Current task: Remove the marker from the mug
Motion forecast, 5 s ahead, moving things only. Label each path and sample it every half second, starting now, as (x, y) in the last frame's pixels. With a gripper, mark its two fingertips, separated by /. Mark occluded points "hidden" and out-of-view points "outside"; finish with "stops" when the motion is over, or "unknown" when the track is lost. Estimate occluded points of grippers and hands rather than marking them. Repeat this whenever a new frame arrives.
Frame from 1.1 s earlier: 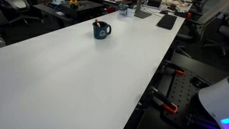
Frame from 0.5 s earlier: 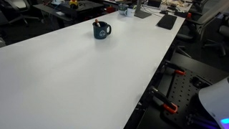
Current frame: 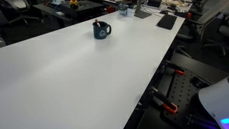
gripper: outside outside outside outside outside outside/(96, 1) (107, 3)/(95, 6) (106, 7)/(95, 10) (104, 14)/(95, 16) (101, 17)/(93, 19) (100, 21)/(93, 23)

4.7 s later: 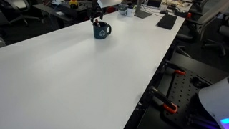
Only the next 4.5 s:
orange-capped marker: (100, 28) (100, 28) (100, 27) (100, 24) (99, 19) (100, 16) (105, 24) (109, 35) (108, 42) (107, 46)
gripper: (101, 19)/(93, 21) (99, 20)/(94, 22) (97, 20)/(95, 21) (98, 20)/(96, 20) (96, 10)/(94, 11) (95, 7)/(93, 8) (100, 19)/(98, 19) (103, 33)/(102, 34) (103, 39)/(102, 40) (104, 39)/(102, 42)

